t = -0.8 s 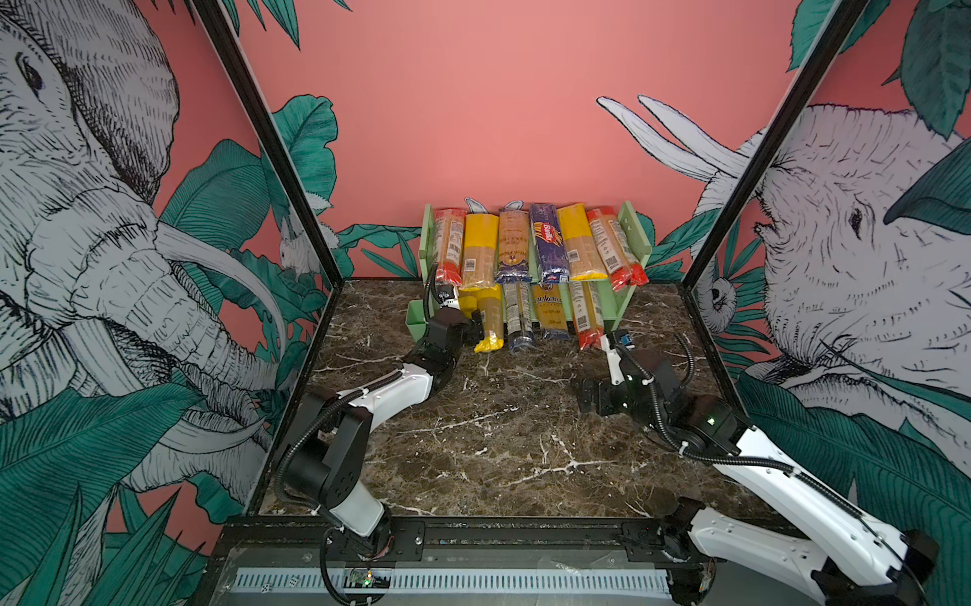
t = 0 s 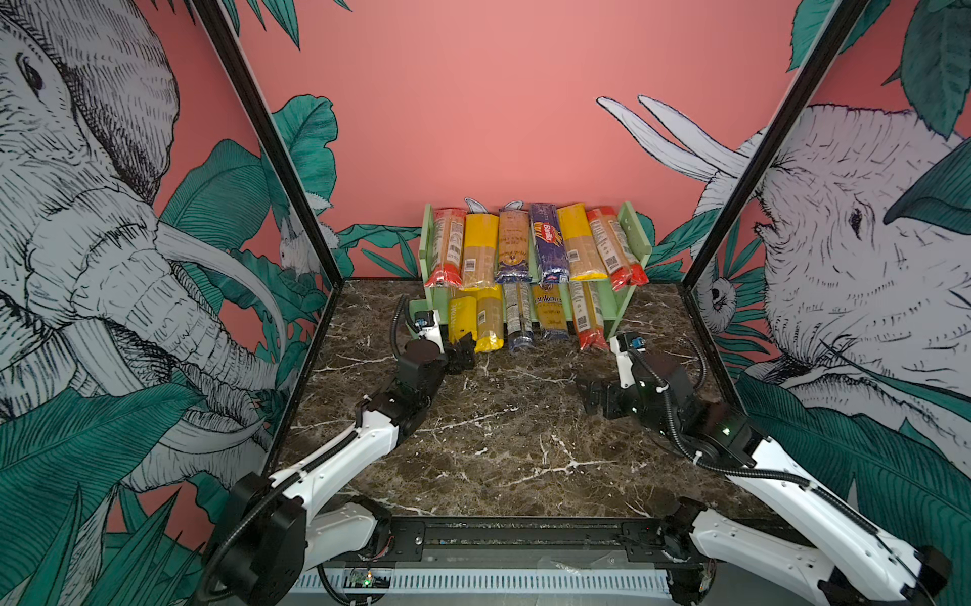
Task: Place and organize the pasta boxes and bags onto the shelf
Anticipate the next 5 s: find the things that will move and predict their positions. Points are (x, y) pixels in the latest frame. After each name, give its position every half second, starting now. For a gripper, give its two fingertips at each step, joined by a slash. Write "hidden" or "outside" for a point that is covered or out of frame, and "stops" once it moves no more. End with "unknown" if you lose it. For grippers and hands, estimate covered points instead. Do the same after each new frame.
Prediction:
left gripper: (451, 342)/(470, 344) (410, 386)/(431, 388) (362, 398)/(418, 394) (365, 388)/(418, 385) (359, 379)/(407, 376) (361, 370)/(407, 368) (364, 362)/(408, 361) (365, 362)/(410, 361) (365, 362)/(412, 361) (369, 363)/(414, 361) (381, 365)/(417, 365)
right gripper: (586, 406)/(587, 385) (613, 409)/(614, 389) (633, 409)/(650, 396) (639, 396)/(698, 401) (635, 385)/(687, 388) (632, 378)/(684, 380) (630, 371)/(681, 373) (630, 371)/(681, 373) (630, 371)/(681, 373) (626, 371)/(679, 372) (619, 373)/(669, 370)

